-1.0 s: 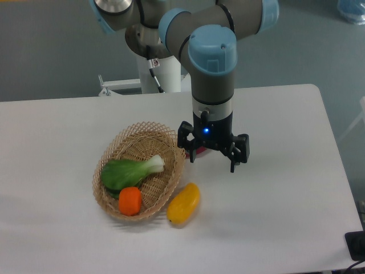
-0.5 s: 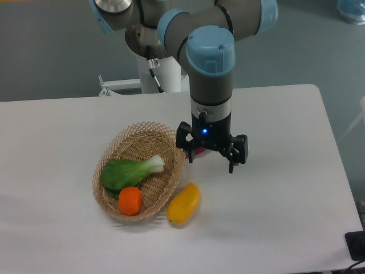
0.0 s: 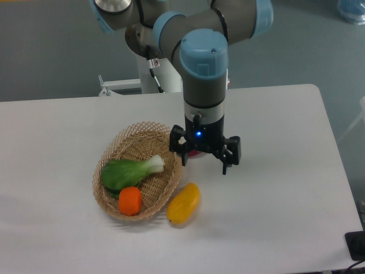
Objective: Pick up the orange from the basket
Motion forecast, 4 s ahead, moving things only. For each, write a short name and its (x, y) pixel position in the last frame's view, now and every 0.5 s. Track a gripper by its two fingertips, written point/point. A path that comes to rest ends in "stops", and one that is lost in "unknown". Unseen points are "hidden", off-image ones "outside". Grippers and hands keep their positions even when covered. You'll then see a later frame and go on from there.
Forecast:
orange: (130, 201) (130, 201) (130, 201) (130, 201) (130, 202) (130, 203) (140, 198) (176, 182) (210, 166)
gripper: (224, 171)/(187, 163) (180, 182)/(143, 181) (149, 188)/(116, 183) (150, 198)/(118, 193) (146, 200)/(115, 193) (138, 200)/(122, 197) (137, 199)/(123, 196) (179, 181)/(165, 176) (236, 159)/(221, 153)

